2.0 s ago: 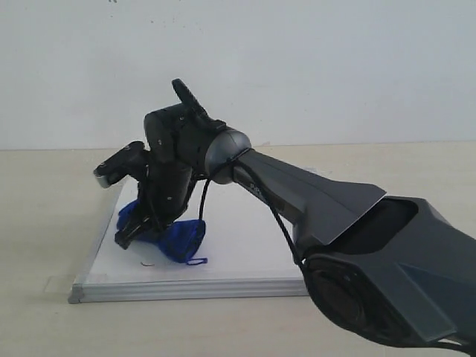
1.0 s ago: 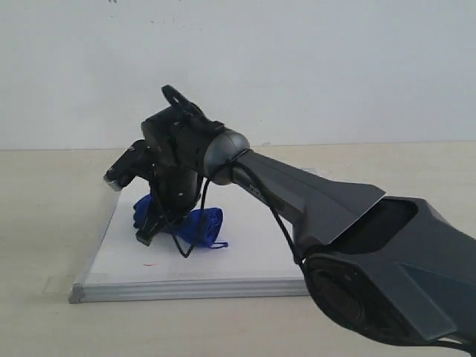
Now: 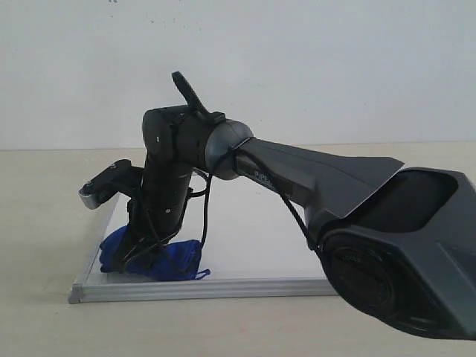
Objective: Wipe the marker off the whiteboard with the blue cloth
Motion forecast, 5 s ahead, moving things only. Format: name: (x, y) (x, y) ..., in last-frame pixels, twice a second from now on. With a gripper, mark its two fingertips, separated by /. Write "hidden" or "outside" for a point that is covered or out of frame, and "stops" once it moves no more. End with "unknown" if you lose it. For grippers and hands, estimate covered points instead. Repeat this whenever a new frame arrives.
blue cloth: (151, 256) (142, 260) (176, 211) (216, 173) (283, 181) (351, 189) (364, 218) (359, 220) (356, 219) (353, 221) (353, 221)
robot's right gripper: (133, 272)/(142, 262) (134, 274)/(143, 264) (184, 222)/(192, 211) (172, 168)/(183, 158) (224, 206)/(236, 196) (327, 182)/(341, 179) (349, 209)/(362, 208) (342, 211)/(355, 211) (337, 214)/(352, 214) (332, 214)/(365, 212) (350, 185)/(352, 185)

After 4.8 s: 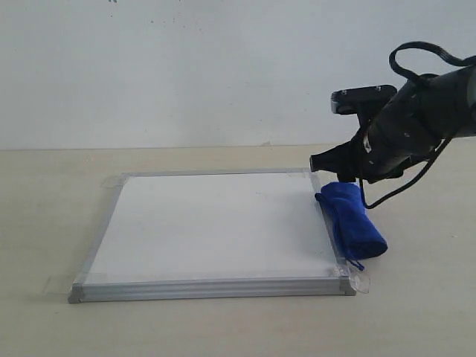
robot's right gripper: (337, 177)/(366, 175) (347, 211)/(347, 211) (352, 204)/(352, 204) (337, 177)/(337, 177) (427, 317)/(428, 317) (370, 269)/(370, 269) outside outside outside outside outside

